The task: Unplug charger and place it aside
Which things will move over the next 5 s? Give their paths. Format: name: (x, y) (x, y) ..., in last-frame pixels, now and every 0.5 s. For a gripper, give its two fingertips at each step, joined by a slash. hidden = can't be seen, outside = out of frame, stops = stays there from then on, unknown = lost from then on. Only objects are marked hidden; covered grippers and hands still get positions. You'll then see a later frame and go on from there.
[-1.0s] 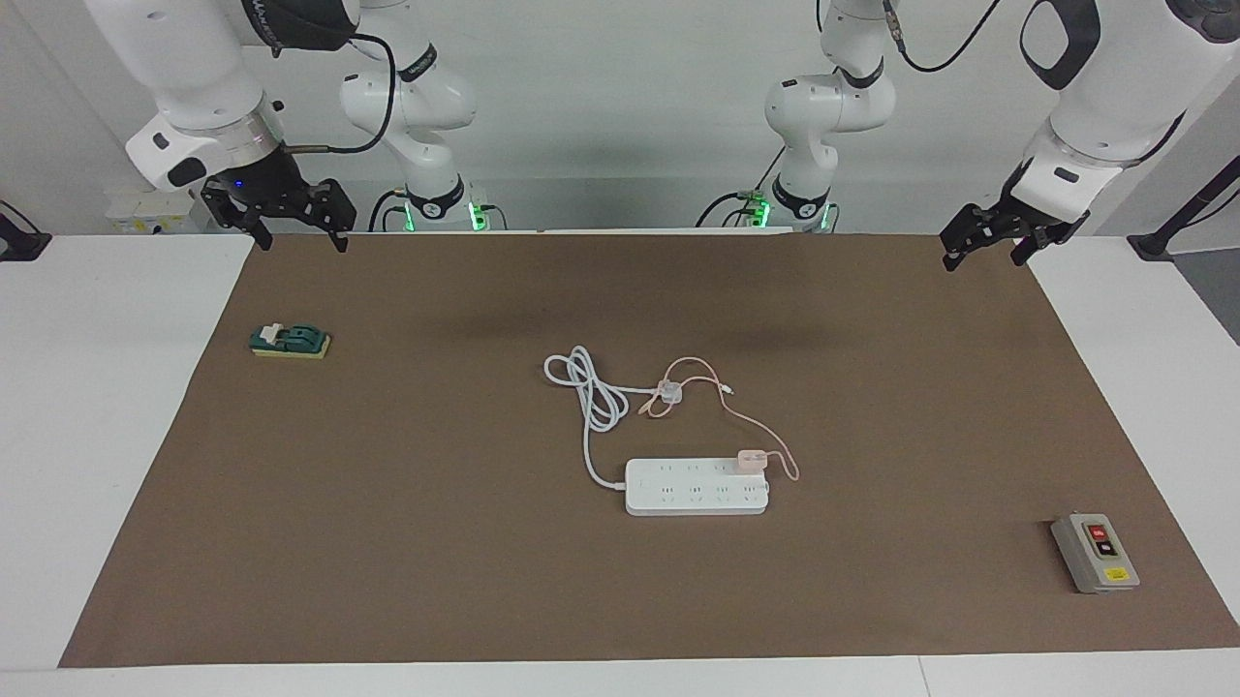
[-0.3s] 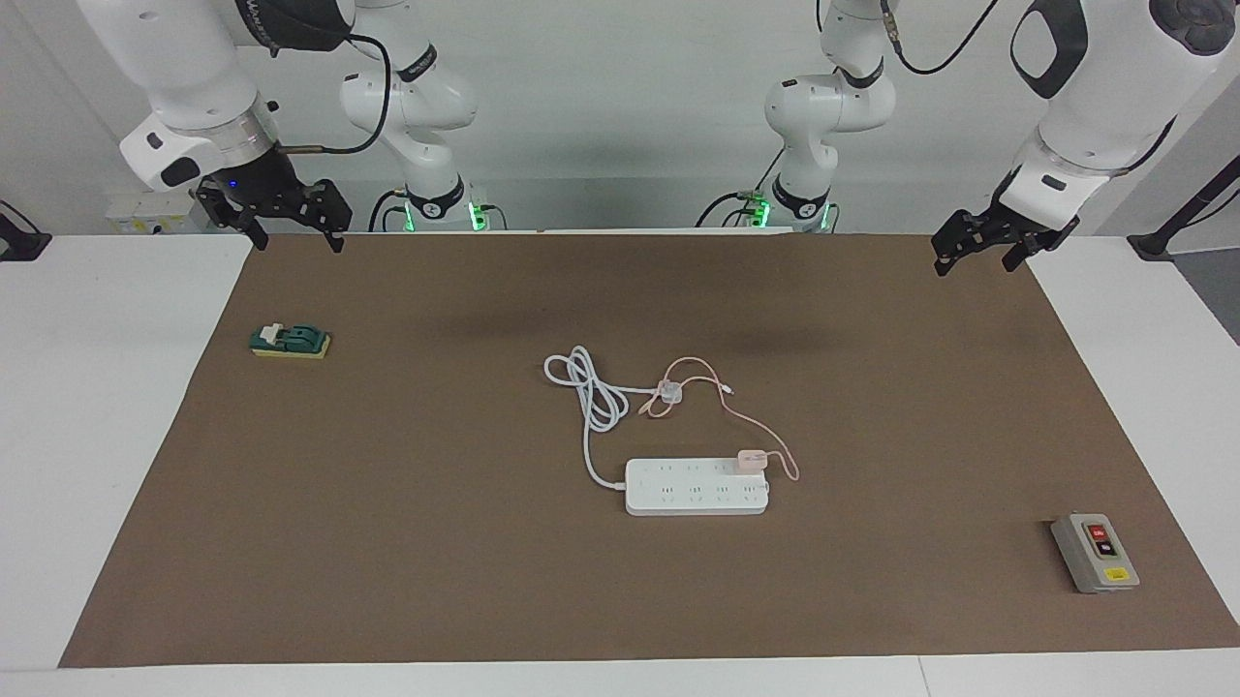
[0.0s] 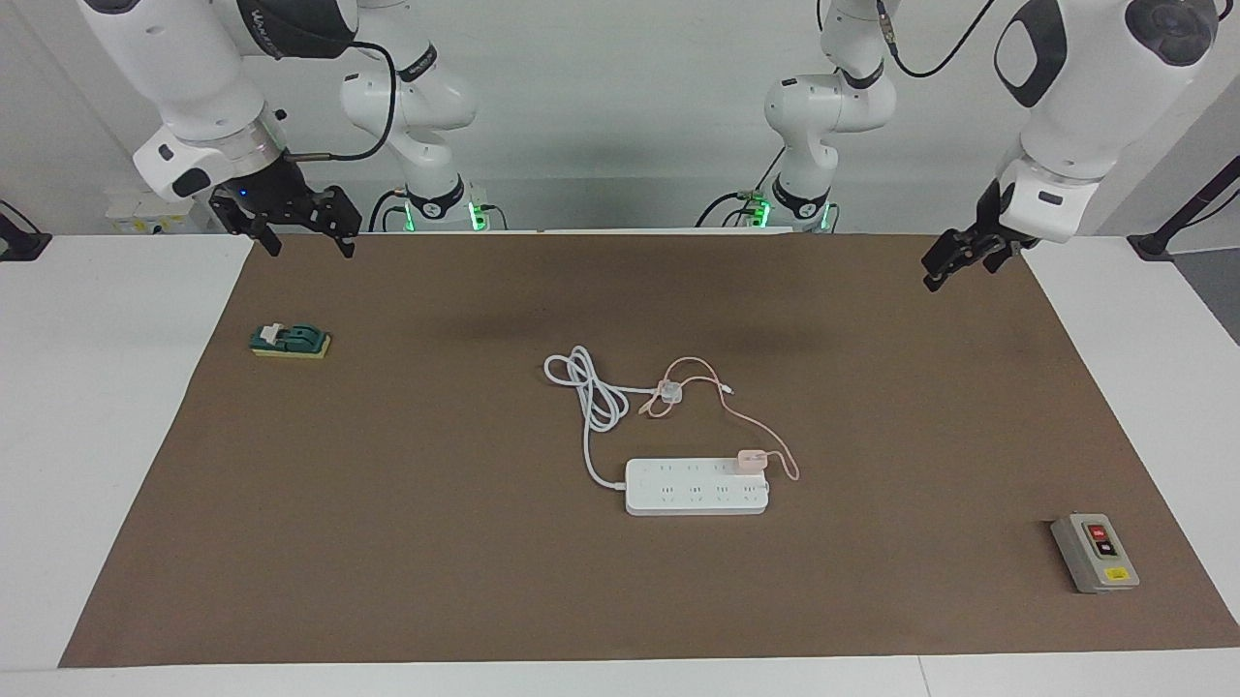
pink charger with cable: (752, 461) (752, 461) (752, 461) (752, 461) (752, 461) (752, 461) (752, 459) (852, 405) (970, 374) (972, 372) (983, 409)
robot's left gripper: (934, 285)/(989, 268) (856, 398)/(875, 350) (818, 494)/(815, 438) (778, 506)/(773, 451) (758, 497)/(757, 445) (761, 479)/(760, 457) (762, 473)/(762, 455) (867, 418)/(868, 399) (991, 382)/(997, 367) (983, 384)/(990, 371) (977, 389)/(1002, 354)
robot's right gripper: (279, 250)/(347, 252) (403, 292)/(452, 310) (542, 344)/(571, 380) (606, 374)/(625, 418) (633, 408)/(645, 458) (640, 434)/(651, 485) (640, 446)/(650, 497) (643, 451)/(653, 501) (639, 456)/(651, 506) (637, 445)/(651, 497) (599, 422)/(613, 476)

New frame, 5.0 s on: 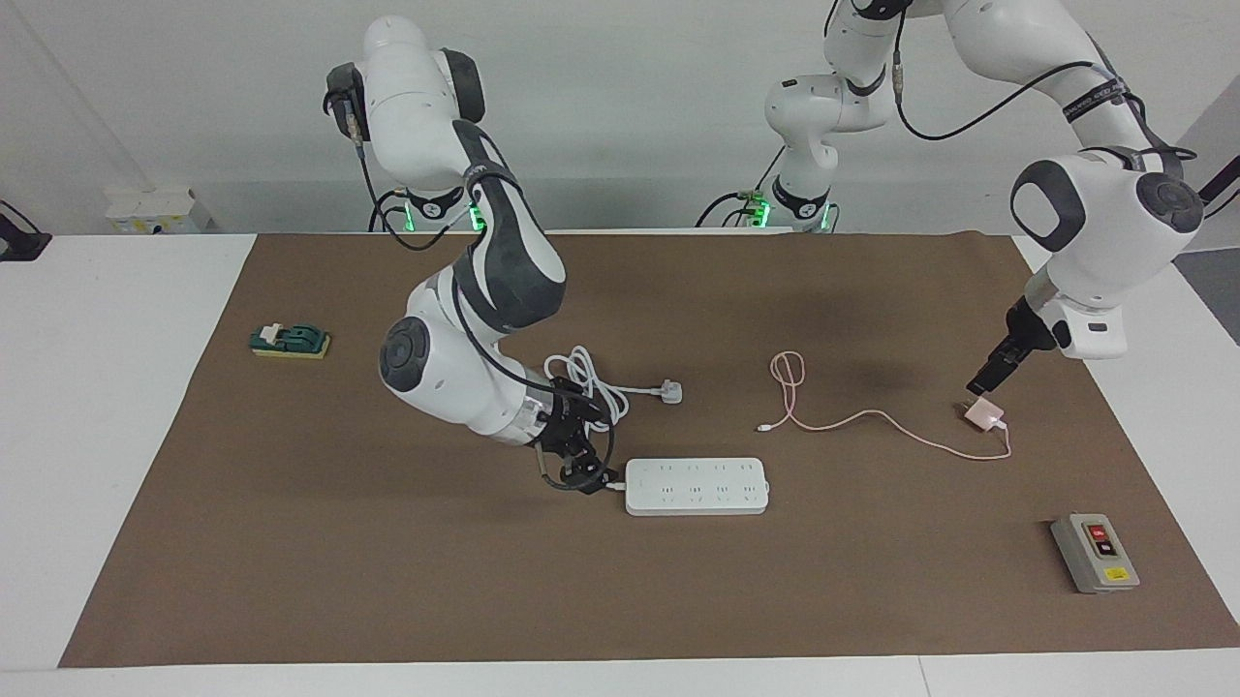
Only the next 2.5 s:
robot's left gripper: (978, 388)/(1003, 354) (969, 339)/(1012, 314) (956, 267)/(1014, 256) (961, 241)/(1021, 233) stops
robot's right gripper: (597, 420)/(610, 474) (512, 375)/(546, 418) (370, 329)/(430, 343) (260, 294)/(333, 291) (233, 251)/(305, 245) (225, 255)/(296, 251)

